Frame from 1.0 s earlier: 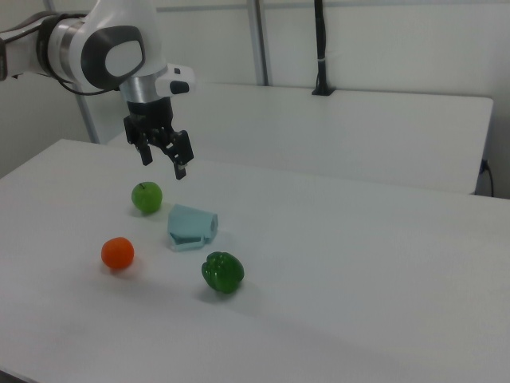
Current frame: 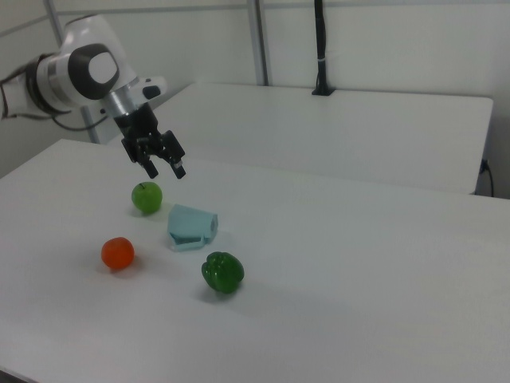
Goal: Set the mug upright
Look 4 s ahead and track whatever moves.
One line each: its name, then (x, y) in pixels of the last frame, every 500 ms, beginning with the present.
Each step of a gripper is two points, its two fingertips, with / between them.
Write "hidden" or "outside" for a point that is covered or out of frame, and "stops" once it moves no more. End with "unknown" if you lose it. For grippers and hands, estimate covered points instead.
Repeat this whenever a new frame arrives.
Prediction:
light blue mug: (191, 226) (191, 226) (191, 226) (189, 224) (175, 213) (162, 202) (164, 208) (166, 214) (168, 219)
gripper: (184, 177)/(158, 177) (192, 196)/(172, 205) (188, 202)/(168, 213) (197, 210)/(178, 223) (193, 209)/(185, 214) (175, 195)/(174, 195) (181, 211)/(180, 211) (183, 216)/(180, 215) (193, 194)/(166, 187)

